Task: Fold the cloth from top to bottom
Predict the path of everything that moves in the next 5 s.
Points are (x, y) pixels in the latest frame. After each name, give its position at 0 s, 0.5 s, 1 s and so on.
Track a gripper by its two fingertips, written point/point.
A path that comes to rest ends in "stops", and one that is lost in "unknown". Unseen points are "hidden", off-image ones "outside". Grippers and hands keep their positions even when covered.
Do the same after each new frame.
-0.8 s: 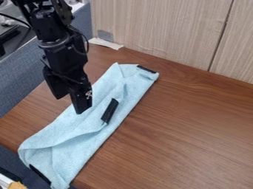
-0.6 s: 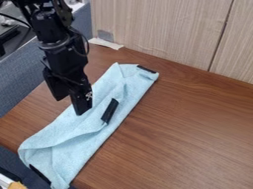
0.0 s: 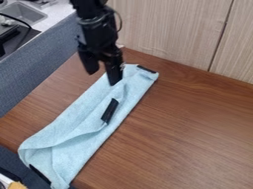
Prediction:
light blue cloth: (87, 124) (87, 124) (87, 124) (89, 122) (88, 123) (85, 124) (82, 127) (77, 132) (73, 135) (75, 135) (76, 134)
black robot gripper: (92, 73)/(113, 84) (121, 73)/(141, 83) (142, 75)/(161, 85) (148, 77)/(155, 82) (148, 79)/(153, 82) (142, 66)/(147, 69) (131, 72)/(136, 75) (98, 96)/(103, 99) (83, 124)/(88, 127) (82, 122)/(94, 129) (81, 111)/(101, 122)

